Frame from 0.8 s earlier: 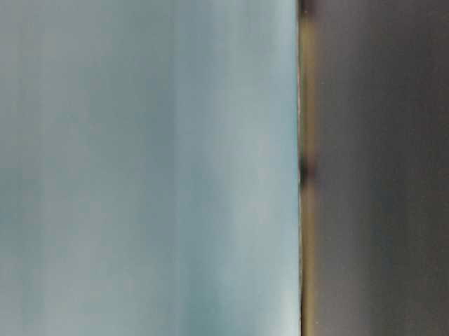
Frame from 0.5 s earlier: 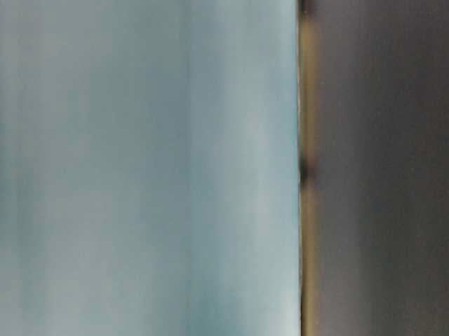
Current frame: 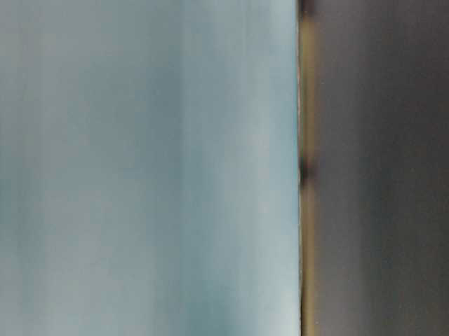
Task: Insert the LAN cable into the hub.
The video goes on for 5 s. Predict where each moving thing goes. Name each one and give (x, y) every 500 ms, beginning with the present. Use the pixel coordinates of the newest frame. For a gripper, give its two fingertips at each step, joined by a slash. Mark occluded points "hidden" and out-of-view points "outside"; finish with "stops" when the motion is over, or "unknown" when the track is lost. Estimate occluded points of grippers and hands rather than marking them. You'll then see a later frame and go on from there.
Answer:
grey USB hub: hidden hidden hidden hidden hidden hidden (438, 284) (390, 294) (343, 305) (350, 306) (347, 298)
right gripper: outside outside (292, 48)/(317, 24) (284, 62)/(306, 43) (283, 69)/(305, 52) (287, 74)/(310, 57) (292, 79)/(317, 63) (370, 103)/(383, 88) (448, 128)/(448, 115) (448, 129)/(448, 126) (448, 116)/(448, 118)
left gripper: outside outside (285, 330)/(309, 335) (358, 316)/(381, 335) (434, 304)/(439, 322) (443, 302)/(448, 314) (435, 302)/(448, 309) (384, 313)/(399, 320) (335, 325)/(350, 333) (340, 328)/(356, 335) (336, 319)/(352, 328)

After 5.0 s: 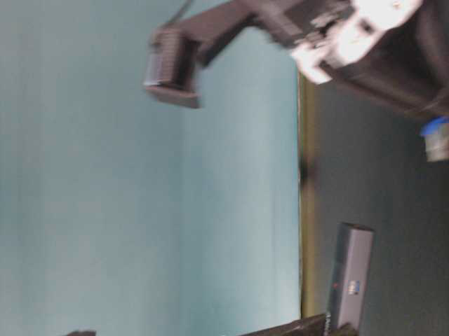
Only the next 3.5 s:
grey USB hub: (347, 297) (353, 294) (359, 291) (364, 287) (368, 279) (377, 268) (383, 254) (386, 251)
blue LAN cable: (438, 136) (425, 128) (413, 120) (405, 114) (415, 120) (423, 132) (429, 142) (431, 145)
right gripper: (448, 116)/(448, 118) (429, 137)/(432, 138) (409, 157)/(416, 159) (393, 173)/(403, 176) (399, 171)/(409, 173) (419, 160)/(429, 162) (433, 148)/(443, 150) (436, 155)/(446, 156)
left gripper: (336, 318)/(352, 328) (343, 313)/(359, 324) (349, 308)/(367, 319) (355, 303)/(373, 314) (359, 295)/(378, 306) (367, 280)/(386, 292) (372, 265)/(392, 279) (374, 258)/(394, 271)

